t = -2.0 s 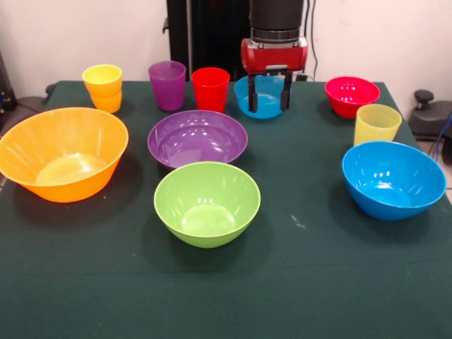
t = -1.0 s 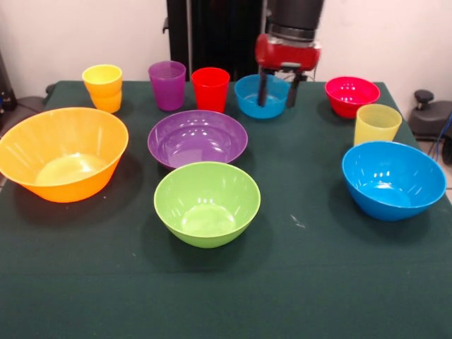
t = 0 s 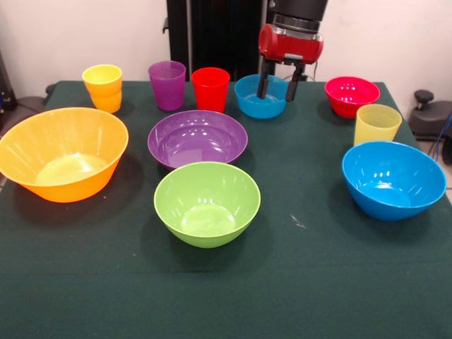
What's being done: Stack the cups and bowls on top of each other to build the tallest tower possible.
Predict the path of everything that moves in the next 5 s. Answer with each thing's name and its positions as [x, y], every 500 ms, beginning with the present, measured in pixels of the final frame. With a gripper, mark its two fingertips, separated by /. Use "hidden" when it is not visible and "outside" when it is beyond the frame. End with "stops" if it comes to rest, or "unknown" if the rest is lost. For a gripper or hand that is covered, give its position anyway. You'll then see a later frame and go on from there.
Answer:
purple bowl: [198, 141] [198, 141] [198, 141] [198, 141] [198, 141] [198, 141] [198, 141] [198, 141] [199, 139] [201, 131] [207, 130]
gripper: [288, 100]/[268, 98] [286, 99]/[266, 97] [286, 99]/[266, 97] [286, 99]/[266, 97] [287, 99]/[267, 97] [287, 99]/[267, 97] [264, 103]/[241, 99] [260, 105]/[237, 101] [258, 115]/[234, 113] [245, 147]/[223, 147] [250, 159]/[228, 161]

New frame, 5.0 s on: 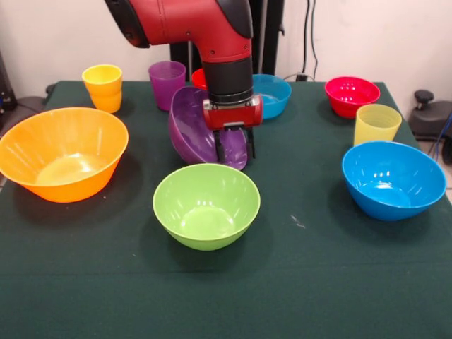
purple bowl: [207, 130] [208, 133] [215, 136] [205, 148] [205, 148] [205, 148] [205, 148] [205, 148] [205, 148] [205, 148] [199, 151]
gripper: [250, 159]/[228, 161] [251, 162]/[229, 164] [256, 164]/[234, 167] [269, 130]/[246, 132] [257, 100]/[233, 101] [259, 87]/[234, 88] [278, 94]/[255, 96] [293, 123]/[271, 126] [285, 144]/[265, 147] [284, 145]/[263, 148] [277, 145]/[256, 148]

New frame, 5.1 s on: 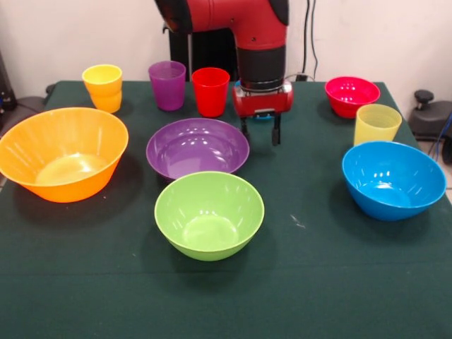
purple bowl: [198, 151] [189, 152] [189, 152] [189, 152] [189, 152] [189, 152] [189, 152] [188, 153] [172, 159] [170, 163] [171, 163]
green bowl: [209, 215] [209, 215] [209, 215] [209, 215] [209, 215] [209, 215] [209, 215] [209, 217] [206, 225] [205, 229] [205, 229]
gripper: [274, 143]/[252, 145] [270, 133]/[248, 134] [260, 108]/[237, 108] [256, 99]/[232, 98] [251, 111]/[229, 111] [258, 124]/[237, 125] [258, 136]/[237, 137] [251, 141]/[231, 142] [238, 139]/[216, 140] [248, 98]/[223, 97] [269, 63]/[242, 62]

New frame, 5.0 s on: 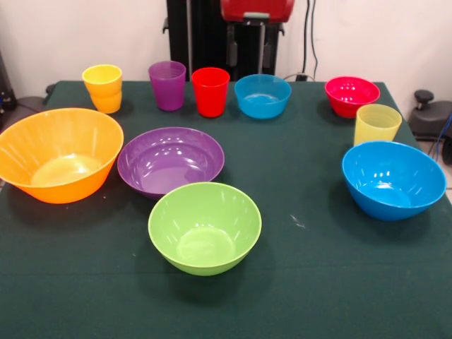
purple bowl: [171, 163] [171, 163] [171, 163] [171, 163] [171, 163] [171, 163] [171, 163] [175, 160] [181, 154] [188, 152] [188, 152]
gripper: [264, 67]/[238, 66] [273, 64]/[247, 63] [271, 91]/[246, 91] [263, 113]/[239, 115] [257, 117]/[234, 118] [232, 117]/[208, 117] [220, 118]/[196, 118] [214, 142]/[189, 142] [227, 164]/[204, 166] stops

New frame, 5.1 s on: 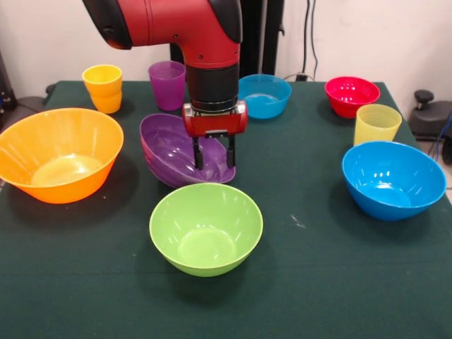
purple bowl: [187, 153] [175, 159] [175, 161] stops
gripper: [229, 166]/[206, 168] [224, 161]/[200, 163] [217, 148]/[192, 148] [219, 141]/[193, 142] [229, 142]/[203, 143] [247, 144]/[222, 146] [254, 147]/[231, 149] [254, 151]/[231, 154] [240, 152]/[217, 155] [233, 151]/[209, 153] [233, 149]/[208, 151]

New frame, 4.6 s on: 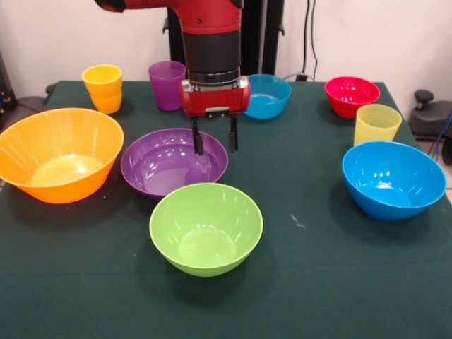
purple bowl: [174, 165] [174, 165] [174, 165] [174, 165] [168, 165] [163, 166] stops
gripper: [233, 151]/[208, 153] [234, 149]/[209, 151] [260, 150]/[236, 153] [276, 148]/[254, 151] [262, 152]/[240, 155] [241, 149]/[217, 151] [267, 123]/[243, 125] [279, 121]/[255, 124] [269, 126]/[247, 128] [250, 126]/[226, 127] [237, 124]/[213, 125]

